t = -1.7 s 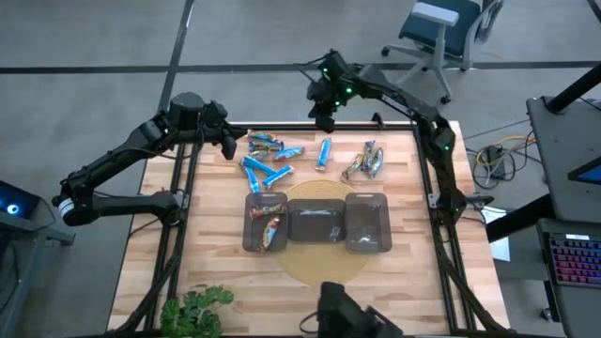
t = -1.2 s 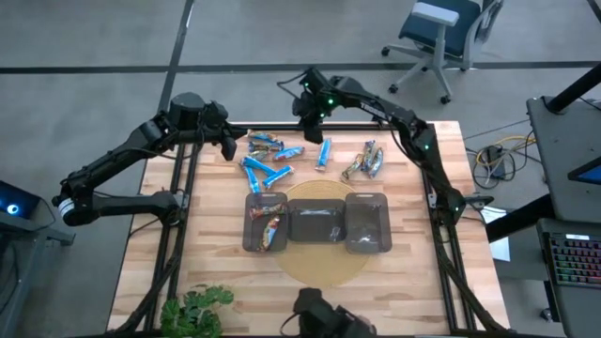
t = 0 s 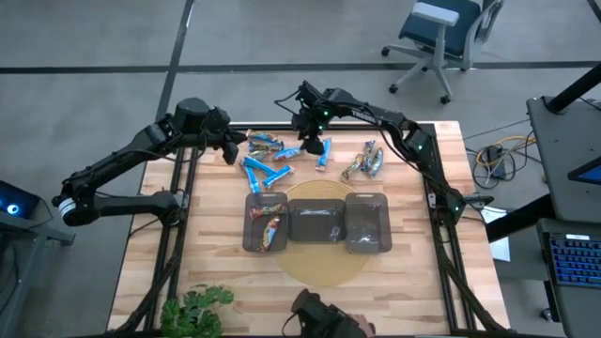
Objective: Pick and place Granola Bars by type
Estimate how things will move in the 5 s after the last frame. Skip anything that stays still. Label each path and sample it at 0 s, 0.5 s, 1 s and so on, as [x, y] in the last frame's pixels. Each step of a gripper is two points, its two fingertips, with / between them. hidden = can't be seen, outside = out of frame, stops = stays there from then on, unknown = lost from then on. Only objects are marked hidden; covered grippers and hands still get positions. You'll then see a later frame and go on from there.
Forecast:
robot's right gripper: [299, 149]/[298, 141] [298, 145]/[298, 136] [298, 145]/[297, 136] [296, 144]/[295, 137] [304, 147]/[303, 142] [311, 148]/[309, 143] [313, 137]/[314, 130] [316, 137]/[315, 131] [313, 139]/[312, 134] [310, 143]/[308, 138] [309, 151]/[307, 145]

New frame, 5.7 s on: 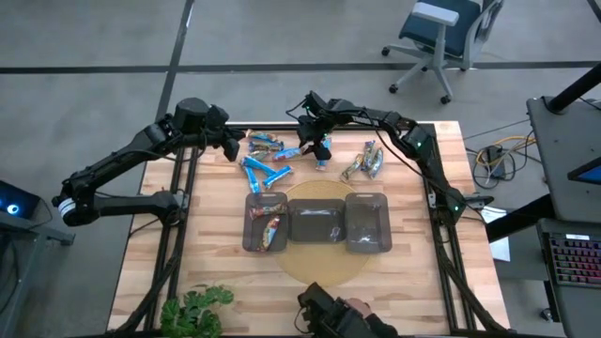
robot's right gripper: [302, 153]/[299, 147] [302, 153]/[300, 146] [303, 153]/[302, 151] [305, 152]/[305, 152] [309, 152]/[309, 152] [314, 147]/[314, 147] [315, 143]/[315, 143] [308, 141]/[307, 137] [305, 147]/[303, 136] [305, 150]/[303, 140] [309, 152]/[306, 142]

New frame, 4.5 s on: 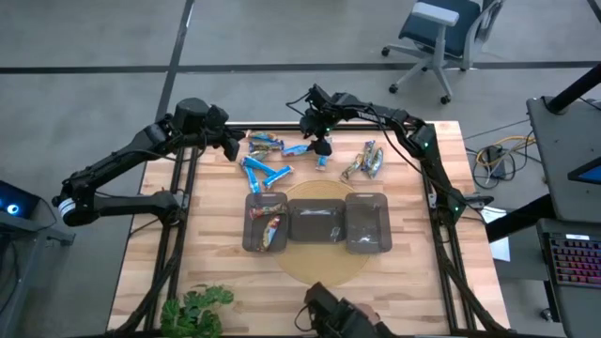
blue granola bar: [298, 150] [298, 150] [298, 150] [298, 150] [298, 152] [297, 147] [290, 147] [279, 169] [263, 195] [258, 207] [263, 211]
robot's left gripper: [244, 134]/[244, 135] [244, 134]/[244, 135] [244, 134]/[244, 135] [244, 135]/[244, 136] [246, 133]/[247, 133] [245, 132]/[246, 133] [242, 125]/[243, 125] [233, 123]/[234, 124] [228, 126]/[228, 127] stops
robot's right gripper: [305, 150]/[303, 140] [309, 152]/[306, 142] [307, 154]/[305, 144] [307, 155]/[304, 146] [307, 153]/[306, 151] [307, 149]/[307, 148] [303, 145]/[303, 144] [290, 168]/[290, 166] [274, 199]/[273, 197] [271, 208]/[271, 207] [276, 212]/[276, 211]

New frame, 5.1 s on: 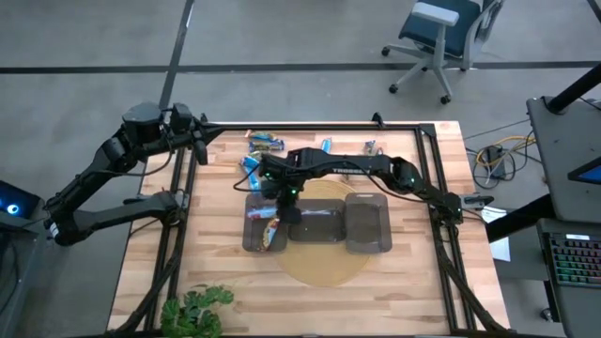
robot's left gripper: [224, 127]/[225, 128] [224, 127]/[225, 128] [226, 129]/[226, 130] [226, 131]/[226, 131] [224, 130]/[225, 131] [226, 132]/[226, 133] [233, 122]/[236, 131] [240, 140]/[242, 150] [238, 147]/[246, 152] [236, 165]/[246, 166] [242, 174]/[252, 172]
robot's right gripper: [277, 213]/[277, 212] [280, 216]/[279, 211] [278, 219]/[277, 211] [273, 197]/[272, 191] [283, 183]/[283, 183] [327, 169]/[327, 169] [367, 157]/[367, 157] [368, 159]/[368, 159] [365, 161]/[365, 161] stops

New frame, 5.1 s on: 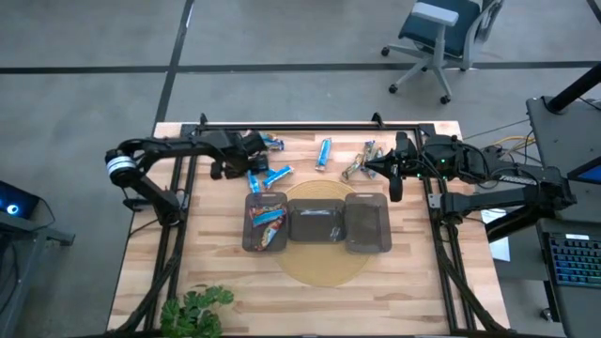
blue granola bar: [252, 179] [252, 179] [252, 179] [250, 180] [250, 181] [249, 174] [251, 172] [259, 192] [261, 224] [261, 227] [263, 231]
robot's left gripper: [242, 176]/[252, 174] [243, 173]/[253, 170] [246, 178]/[256, 176] [247, 179]/[252, 178] [249, 178]/[251, 178] [246, 168]/[248, 168] [252, 154]/[254, 154] [265, 189]/[268, 189] [268, 210]/[270, 211] [266, 214]/[269, 215] [267, 219]/[269, 220]

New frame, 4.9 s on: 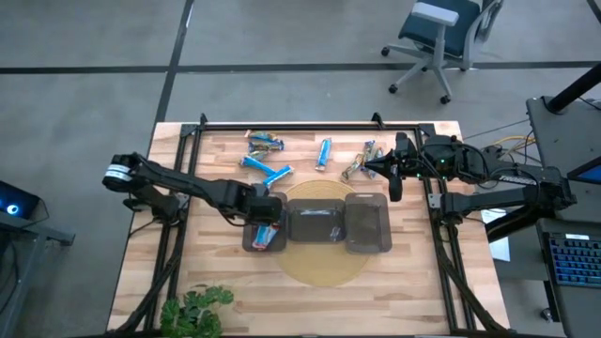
robot's left gripper: [267, 219]/[269, 219] [265, 217]/[267, 217] [260, 216]/[263, 216] [260, 216]/[262, 216] [257, 216]/[260, 216] [257, 216]/[260, 216] [257, 216]/[260, 216] [255, 216]/[262, 216] [255, 216]/[262, 216] [258, 218]/[259, 218] [261, 218]/[261, 218]

